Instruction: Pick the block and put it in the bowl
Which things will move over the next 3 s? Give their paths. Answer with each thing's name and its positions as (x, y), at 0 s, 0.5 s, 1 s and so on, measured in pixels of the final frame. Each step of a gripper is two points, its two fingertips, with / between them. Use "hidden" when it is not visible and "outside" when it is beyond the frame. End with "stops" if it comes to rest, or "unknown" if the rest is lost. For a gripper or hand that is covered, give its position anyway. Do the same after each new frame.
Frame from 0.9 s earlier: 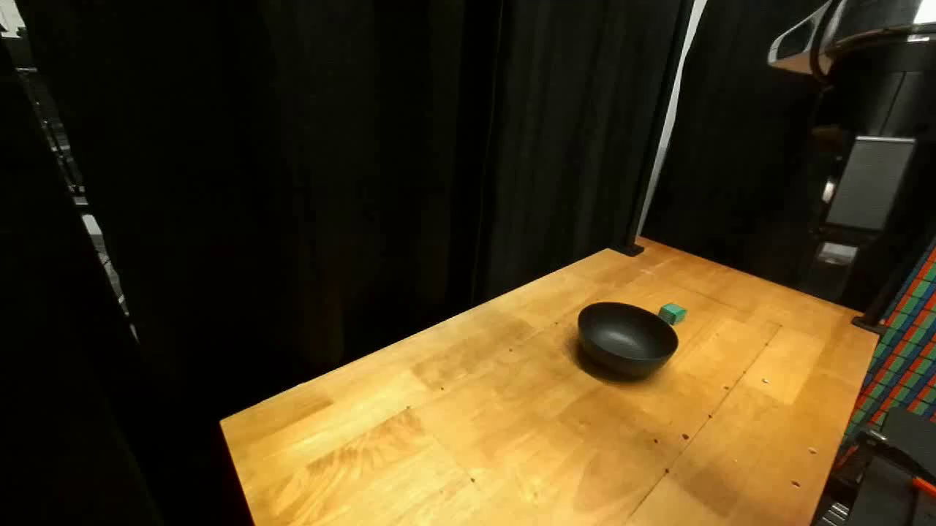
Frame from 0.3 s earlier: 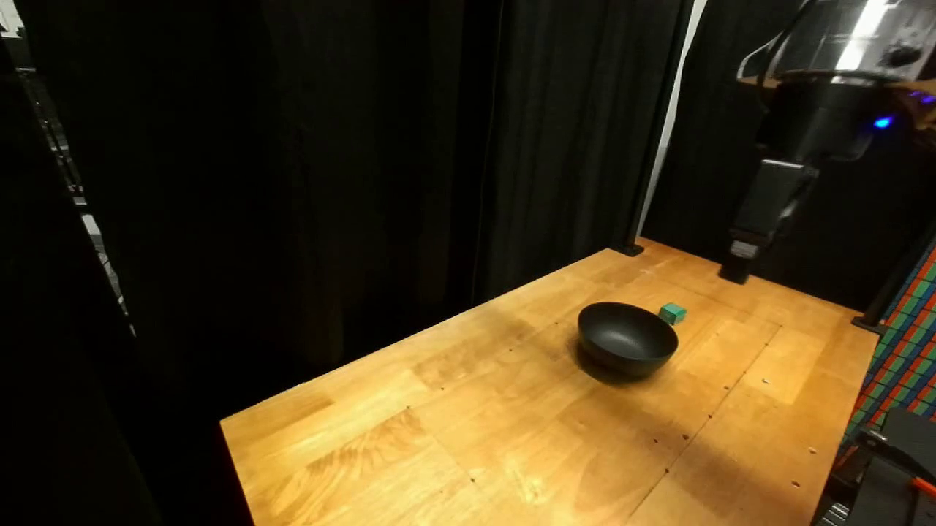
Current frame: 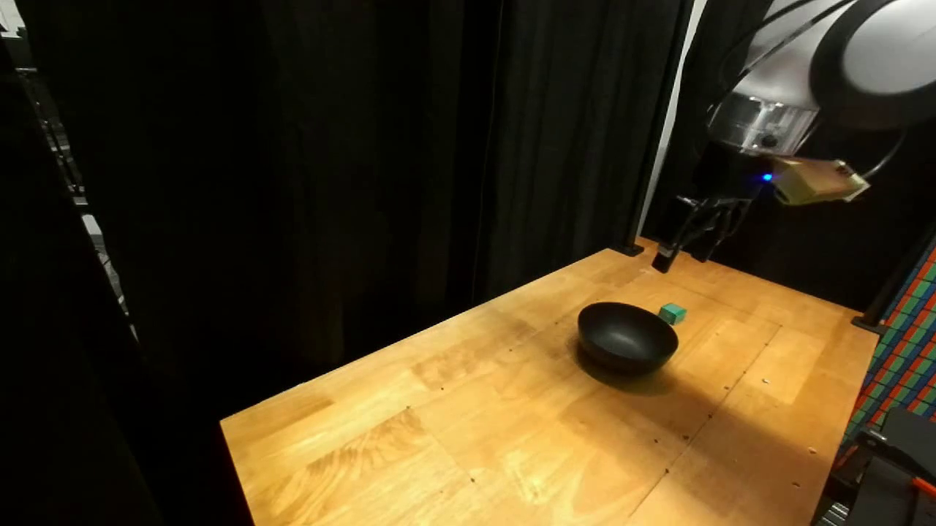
green block: (673, 314) (673, 314) (673, 314) (673, 314) (670, 308) (663, 292) (655, 276)
gripper: (697, 259)/(662, 270) (694, 257)/(653, 259) (704, 279)/(660, 273) (702, 310)/(658, 301) (692, 322)/(664, 315) (682, 299)/(662, 294) (666, 285)/(642, 278)

